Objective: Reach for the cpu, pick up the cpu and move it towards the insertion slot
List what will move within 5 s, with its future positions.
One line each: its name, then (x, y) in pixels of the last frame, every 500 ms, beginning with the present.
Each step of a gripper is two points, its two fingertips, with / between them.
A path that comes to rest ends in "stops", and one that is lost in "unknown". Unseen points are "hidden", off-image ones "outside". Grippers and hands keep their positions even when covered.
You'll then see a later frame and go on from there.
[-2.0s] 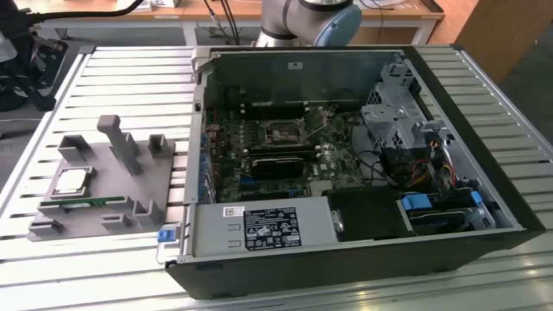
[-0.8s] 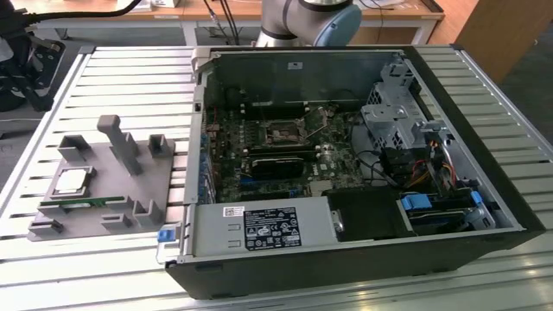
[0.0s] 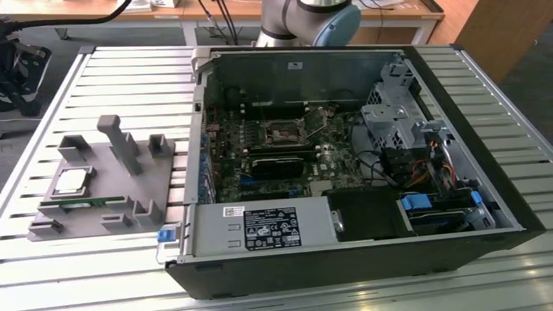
gripper: (38, 109)/(37, 109) (39, 115)/(38, 115) (46, 121)/(31, 122) (54, 124)/(26, 126) (59, 128)/(16, 130) (62, 130)/(7, 133) (63, 134)/(7, 137) (65, 138)/(10, 141) (68, 142)/(13, 145) (69, 145)/(16, 149) (71, 149)/(19, 153)

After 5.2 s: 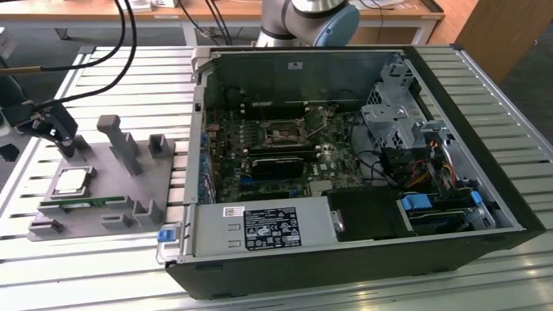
gripper: (72, 151)/(20, 154) (74, 154)/(23, 158) (76, 158)/(26, 161) (79, 161)/(29, 165) (82, 165)/(33, 168) (84, 168)/(36, 171) (87, 170)/(39, 175) (89, 172)/(42, 177) (91, 175)/(45, 179) (92, 177)/(49, 181) (93, 176)/(52, 180)

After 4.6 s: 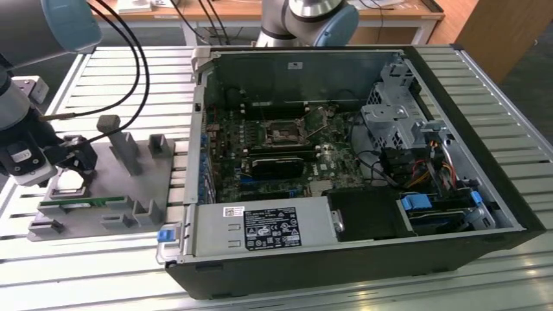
silver square CPU: (71, 181) (71, 181) (71, 181) (70, 181) (69, 180) (68, 179) (67, 178) (66, 177) (64, 176) (61, 174) (58, 170)
gripper: (91, 177)/(51, 181) (93, 177)/(52, 180) (92, 177)/(56, 180) (89, 178)/(59, 181) (88, 179)/(62, 181) (88, 179)/(62, 181) (87, 178)/(61, 180) (85, 175)/(58, 177) (84, 175)/(58, 177) (81, 172)/(54, 174) (78, 168)/(51, 170)

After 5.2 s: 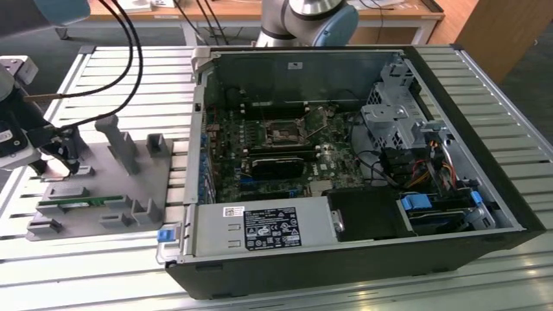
silver square CPU: (56, 169) (54, 168) (52, 166) (51, 165) (50, 164) (49, 163) (48, 161) (46, 159) (43, 156) (41, 154) (38, 151)
gripper: (77, 167)/(50, 169) (75, 165)/(47, 167) (74, 164)/(46, 166) (73, 163)/(45, 165) (72, 162)/(44, 163) (71, 160)/(43, 162) (70, 159)/(42, 161) (68, 157)/(40, 159) (66, 154)/(37, 156) (63, 151)/(34, 153) (61, 149)/(31, 150)

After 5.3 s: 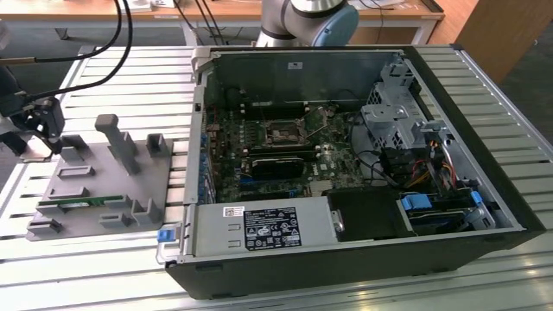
silver square CPU: (36, 149) (34, 147) (32, 144) (29, 142) (27, 139) (24, 136) (22, 134) (20, 131) (18, 129) stops
gripper: (60, 147)/(29, 149) (58, 145)/(28, 147) (56, 143)/(25, 144) (53, 139)/(22, 141) (51, 137)/(19, 138) (49, 134)/(16, 136) (46, 131)/(14, 133) (44, 129)/(11, 131) (43, 128)/(10, 129) stops

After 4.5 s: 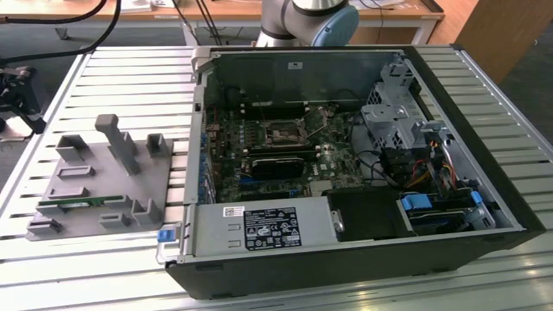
silver square CPU: (16, 128) (15, 127) (13, 125) (10, 122) (7, 114) (3, 107) (0, 100) (0, 96) (0, 92) (0, 87) (1, 86)
gripper: (42, 126)/(8, 128) (41, 125)/(7, 127) (40, 124)/(6, 126) (37, 121)/(3, 123) (32, 115)/outside (26, 108)/outside (18, 99)/outside (8, 87)/outside (8, 84)/outside (15, 84)/outside (23, 84)/outside

